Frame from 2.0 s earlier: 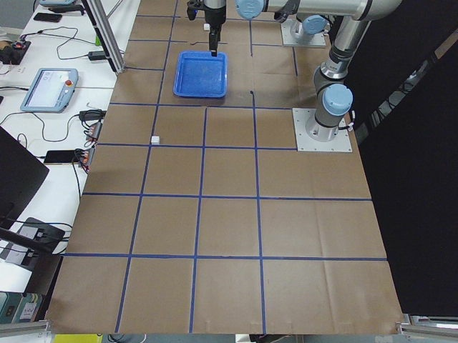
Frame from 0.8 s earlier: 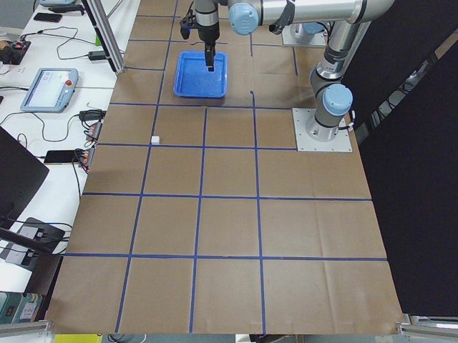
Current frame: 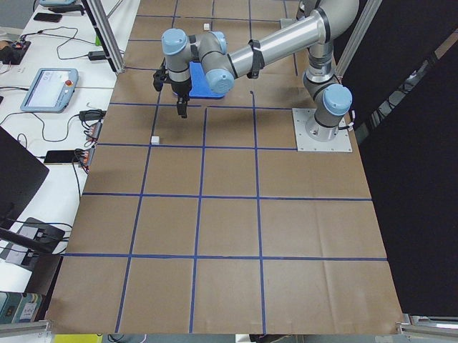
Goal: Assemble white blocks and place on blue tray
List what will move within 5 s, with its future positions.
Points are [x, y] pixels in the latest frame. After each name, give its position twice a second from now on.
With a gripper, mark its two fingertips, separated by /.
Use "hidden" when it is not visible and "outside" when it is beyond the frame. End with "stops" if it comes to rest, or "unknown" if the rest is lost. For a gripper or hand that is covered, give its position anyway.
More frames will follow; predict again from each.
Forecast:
white block: [155, 140] [155, 140] hidden hidden [155, 140] [155, 140] [155, 139] [168, 114] [181, 88] [192, 69] [197, 71]
robot's left gripper: [185, 117]/[188, 101] [171, 137]/[175, 121] [159, 147]/[163, 132] [156, 148]/[159, 133] [153, 147]/[156, 132] [155, 145]/[156, 136] [155, 143]/[156, 137] [165, 116]/[167, 111] [182, 86]/[185, 82] [189, 70]/[195, 68] [193, 74]/[200, 74]
robot's right gripper: outside outside outside [205, 2]/[190, 2] [208, 18]/[194, 19] [212, 23]/[198, 24] [214, 26]/[201, 27] [213, 27]/[203, 28] [209, 28]/[204, 28] [206, 22]/[200, 22] [206, 9]/[200, 9]

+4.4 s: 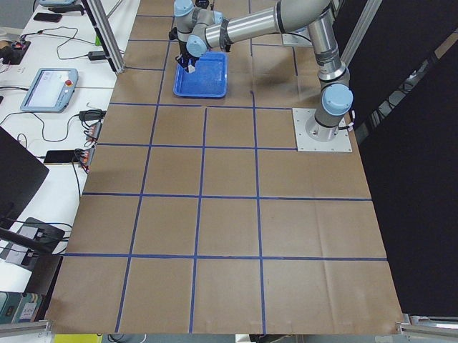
white block: [191, 69] [196, 70] [201, 72] [205, 73] stops
white block: hidden hidden hidden [203, 4] [202, 4] hidden hidden hidden [200, 22] [197, 43] [199, 59]
robot's left gripper: [188, 72]/[193, 69] [192, 72]/[198, 72] [199, 76]/[205, 76] [203, 75]/[209, 75] [204, 76]/[210, 76] [199, 74]/[214, 74] [198, 66]/[214, 66] [206, 53]/[224, 51] [219, 41]/[238, 38] [219, 46]/[237, 39] [216, 51]/[229, 39]
robot's right gripper: [207, 25]/[202, 25] [205, 12]/[199, 12] [208, 6]/[202, 6] [206, 7]/[200, 6] [205, 7]/[199, 6] [205, 7]/[199, 6] [205, 7]/[200, 7] [206, 12]/[200, 12] [203, 25]/[197, 24] [199, 46]/[193, 45] [204, 62]/[198, 61]

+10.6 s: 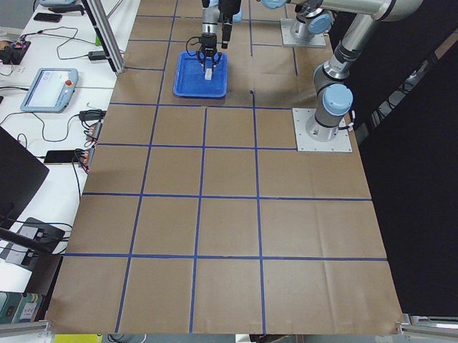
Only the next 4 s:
robot's right gripper: [213, 73]/[205, 73] [214, 73]/[204, 72] [212, 73]/[203, 72] [212, 72]/[202, 72] [213, 67]/[198, 65] [210, 48]/[196, 44] [201, 24]/[191, 17] outside outside

